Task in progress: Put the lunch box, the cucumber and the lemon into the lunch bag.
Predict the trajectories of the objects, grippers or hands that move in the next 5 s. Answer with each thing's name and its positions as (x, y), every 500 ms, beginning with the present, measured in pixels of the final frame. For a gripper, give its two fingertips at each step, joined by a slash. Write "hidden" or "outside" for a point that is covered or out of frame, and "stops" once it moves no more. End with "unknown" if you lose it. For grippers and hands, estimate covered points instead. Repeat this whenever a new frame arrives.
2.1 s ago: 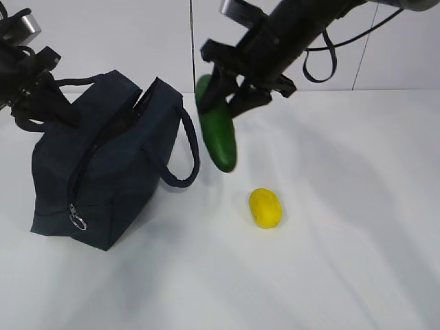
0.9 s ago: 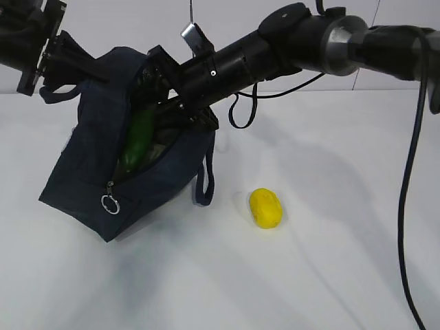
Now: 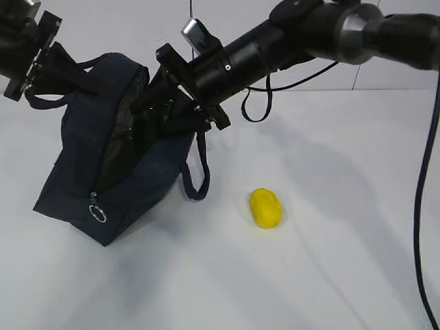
navy lunch bag: (115, 150) (110, 153) (110, 153) (110, 153) (110, 153) (109, 153) (109, 154) stops
yellow lemon: (265, 208) (265, 208) (265, 208) (265, 208) (265, 208) (265, 208) (265, 208) (265, 208) (265, 208) (265, 207) (263, 194)
robot's left gripper: (96, 92)/(96, 91) (87, 106)/(87, 105) (86, 106)/(87, 106) (87, 105)/(87, 105) (87, 105)/(87, 105) (84, 109)/(84, 109) stops
robot's right gripper: (139, 109)/(162, 130) (200, 82)/(229, 91) (241, 88)/(273, 86) (273, 150)/(304, 143) (269, 155)/(301, 149) (275, 155)/(306, 147) (273, 184)/(304, 177) (254, 195)/(283, 191) (249, 203)/(277, 199) (249, 211)/(277, 207) (254, 215)/(276, 212)

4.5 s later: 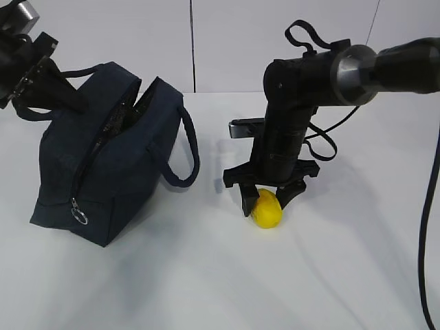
navy lunch bag: (108, 155) (107, 156) (105, 157) (105, 157) (113, 151) (120, 148) (117, 149) (115, 150) (111, 152) stops
yellow lemon: (265, 208) (263, 195) (261, 182) (209, 142) (170, 104) (148, 100) hidden hidden hidden hidden hidden
robot's left gripper: (83, 110)/(84, 110) (83, 110)/(84, 110) (78, 116)/(78, 116) (68, 126)/(68, 125) (93, 95)/(94, 95) (97, 88)/(97, 88) (98, 87)/(98, 87) (94, 94)/(94, 94) (89, 102)/(89, 102) stops
robot's right gripper: (249, 211)/(277, 207) (254, 215)/(276, 212) (249, 189)/(270, 187) (203, 150)/(225, 153) (155, 101)/(176, 111) (135, 97)/(153, 112) (132, 102)/(159, 124) (126, 103)/(153, 121) (167, 103)/(194, 112) (159, 116)/(185, 127) (160, 120)/(185, 131)

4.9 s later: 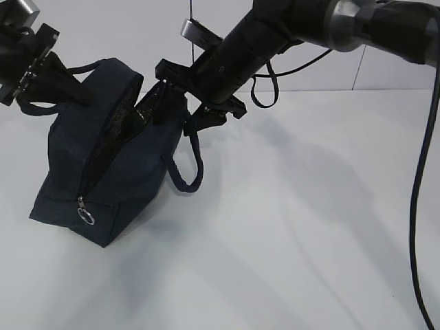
navy lunch bag: (111, 153) (111, 152) (111, 151) (121, 152) (150, 143) (197, 121) (221, 130) (225, 136) (227, 139) (232, 139) (232, 139)
robot's left gripper: (89, 102)/(89, 102) (90, 100)/(90, 100) (91, 100)/(91, 99) (100, 98)/(100, 98) (145, 85)/(145, 85) (176, 67)/(176, 67) (203, 93)/(203, 93) (200, 99)/(200, 99) (196, 110)/(202, 93) (179, 84)/(182, 53) (153, 76)/(160, 53)
robot's right gripper: (160, 120)/(185, 130) (163, 127)/(189, 136) (171, 129)/(180, 132) (171, 132)/(172, 132) (197, 119)/(197, 119) (243, 82)/(243, 82) (253, 82)/(253, 82) (259, 92)/(260, 91) (242, 99)/(268, 94) (249, 69)/(279, 62) (261, 14)/(295, 7)

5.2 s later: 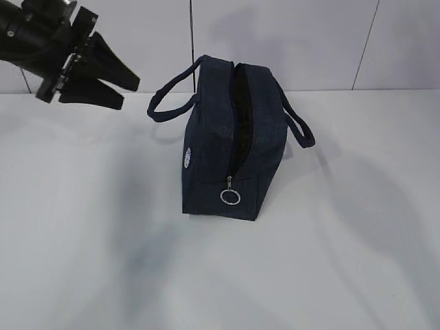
robot's left gripper: (125, 102)/(136, 86) (39, 117)/(60, 114) outside outside outside stops
robot's right gripper: outside (293, 6)/outside (341, 64)/(380, 56) (331, 171)/(364, 153) (311, 263)/(330, 231) (385, 235)/(422, 220) (346, 207)/(380, 193) (282, 223)/(309, 200) (237, 243)/(259, 218) (230, 218)/(253, 197) (221, 218)/(244, 198)

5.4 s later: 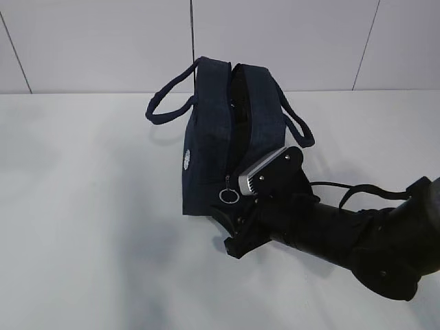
robot's right gripper: (217, 211)/(239, 192) (210, 211)/(233, 193) (206, 211)/(228, 192) (205, 207)/(228, 190) (204, 208)/(227, 190) (201, 218)/(223, 199) (206, 208)/(229, 191) (202, 217)/(224, 201) (209, 219)/(232, 204) (203, 211)/(226, 198) (201, 201)/(220, 190)

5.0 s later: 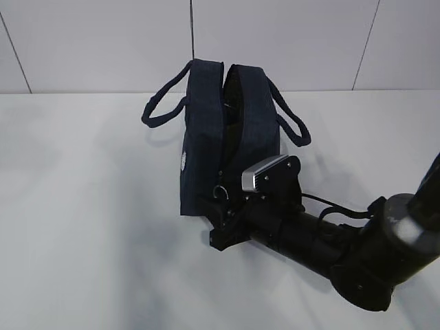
robot's left gripper: outside outside outside outside outside outside outside outside outside (10, 160)/(26, 161) (99, 175)/(113, 180)
robot's right gripper: (201, 201)/(220, 190) (207, 195)/(220, 188) (210, 193)/(218, 189) (209, 196)/(217, 192) (207, 201)/(215, 197) (213, 202)/(213, 202) (214, 201)/(214, 201) (219, 188)/(219, 188) (221, 172)/(221, 172) (225, 155)/(225, 155) (223, 129)/(223, 129)

